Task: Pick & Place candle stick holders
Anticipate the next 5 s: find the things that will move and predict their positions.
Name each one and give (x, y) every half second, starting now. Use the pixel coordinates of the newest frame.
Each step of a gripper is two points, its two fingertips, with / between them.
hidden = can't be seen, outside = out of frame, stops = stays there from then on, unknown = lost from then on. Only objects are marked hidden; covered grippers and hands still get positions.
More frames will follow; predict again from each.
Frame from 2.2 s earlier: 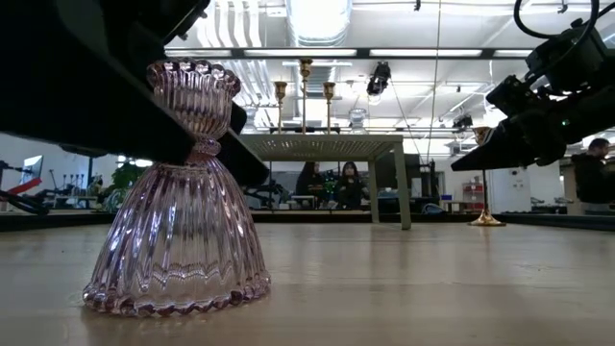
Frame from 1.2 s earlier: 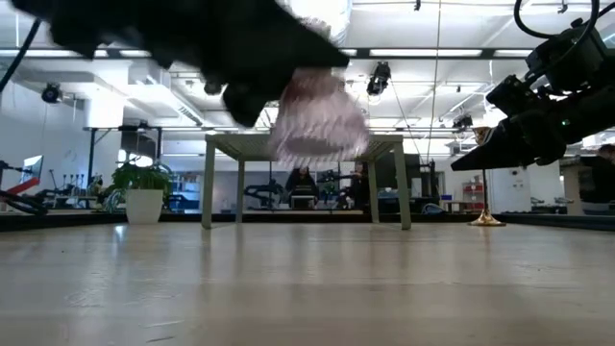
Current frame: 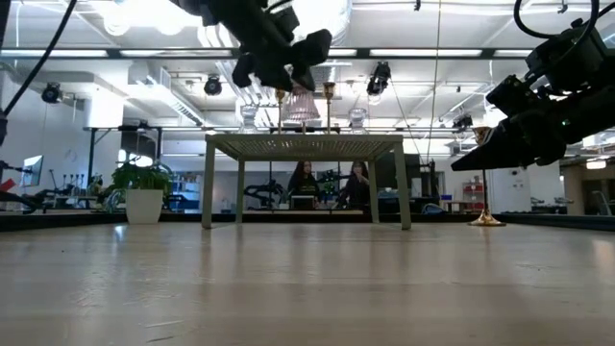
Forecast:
pink glass candle holder: (302, 95) (304, 112) stops
robot's left gripper: (298, 65)/(308, 61) (300, 87)/(310, 85) (303, 92)/(313, 89) (301, 96)/(311, 93) (303, 97)/(313, 94) (299, 101)/(318, 95) (297, 100)/(318, 94) (293, 90)/(313, 84) (293, 86)/(314, 79) (270, 60)/(291, 50) (271, 17)/outside

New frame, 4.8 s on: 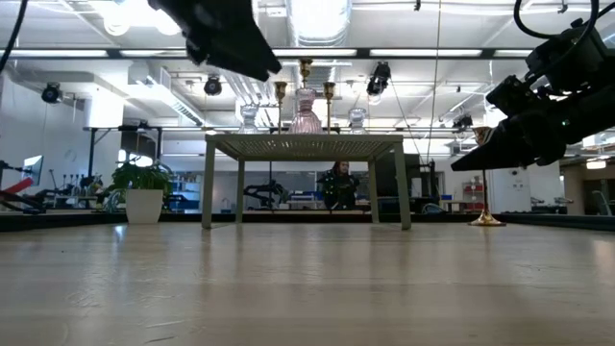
robot's left gripper: (265, 41)/(278, 30) (218, 15)/outside (179, 59)/(170, 34) (171, 107)/(162, 94) stops
robot's right gripper: (452, 169)/(452, 169) (452, 169)/(452, 169) (452, 169)/(452, 169) (451, 166)/(451, 166) (445, 155)/(445, 155) (491, 173)/(495, 173) (493, 158)/(514, 160) (489, 152)/(509, 154) (482, 161)/(502, 164) (476, 170)/(494, 172) (468, 174)/(473, 175)

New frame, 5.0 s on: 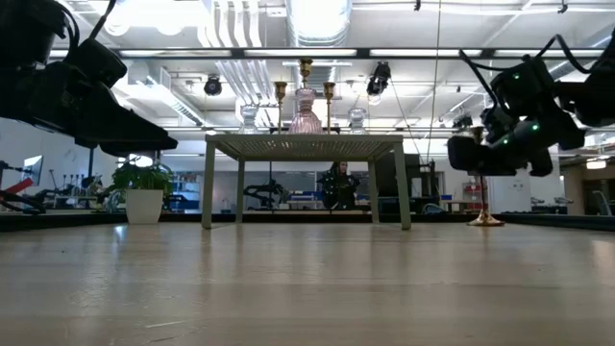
tall brass candlestick: (482, 177) (478, 135) (472, 75) (430, 50) (383, 54) (365, 68) (363, 82) (359, 86) stops
robot's right gripper: (468, 174)/(473, 175) (463, 162)/(463, 162) (457, 83)/(457, 83) (416, 49)/(416, 49) (369, 52)/(369, 52) (349, 65)/(349, 65) (349, 80)/(349, 80) (345, 86)/(345, 86) (345, 91)/(345, 91) stops

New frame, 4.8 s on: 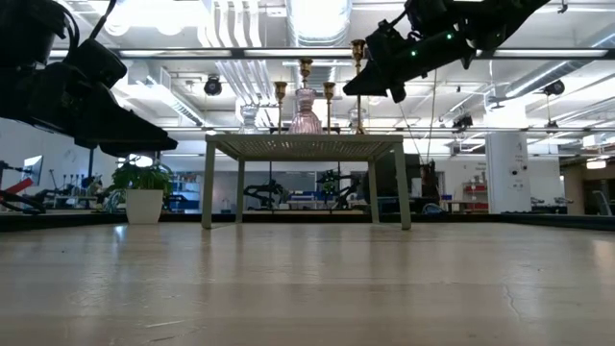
robot's right gripper: (343, 91)/(344, 92) (341, 87)/(349, 96) (379, 75)/(389, 85) (463, 5)/(462, 30) outside outside outside outside outside outside outside

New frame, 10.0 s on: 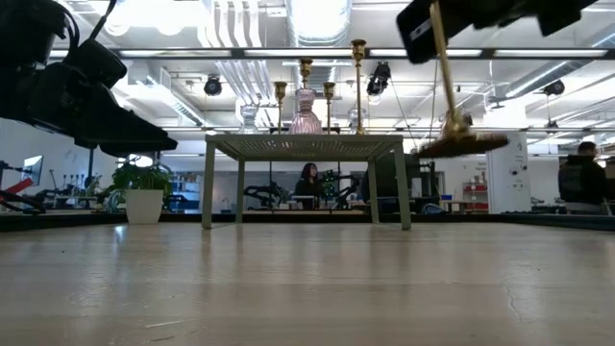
tall brass candlestick: (443, 50) (386, 34) (329, 17) (303, 19) (269, 24) (251, 28) (255, 30) (253, 31) (242, 28) (231, 25) (224, 23)
robot's left gripper: (170, 109)/(162, 96) (170, 110)/(162, 96) (170, 111)/(162, 95) (191, 46)/(183, 22) (206, 38)/(201, 10) outside (276, 10)/outside outside outside outside outside
robot's right gripper: outside outside outside outside outside outside outside outside outside outside/(357, 6) (461, 24)/(461, 24)

